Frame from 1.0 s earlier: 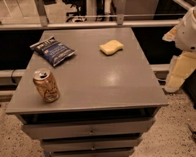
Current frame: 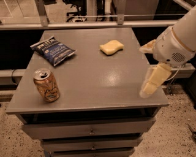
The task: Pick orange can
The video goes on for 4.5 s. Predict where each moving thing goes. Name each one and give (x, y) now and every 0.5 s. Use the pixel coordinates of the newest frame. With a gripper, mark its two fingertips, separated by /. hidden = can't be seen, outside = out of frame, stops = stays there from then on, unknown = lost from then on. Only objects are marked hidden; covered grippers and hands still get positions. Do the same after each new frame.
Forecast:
orange soda can: (47, 85) (47, 85) (47, 85) (47, 85) (47, 85) (47, 85) (47, 85) (47, 85) (47, 85) (50, 77)
robot gripper: (142, 96)/(140, 49) (116, 96)/(117, 52) (101, 95)/(105, 51) (93, 93)/(98, 50) (70, 90)/(77, 48) (55, 95)/(61, 52) (44, 103)/(48, 59) (42, 98)/(46, 66) (39, 92)/(43, 73) (43, 84)/(47, 66)

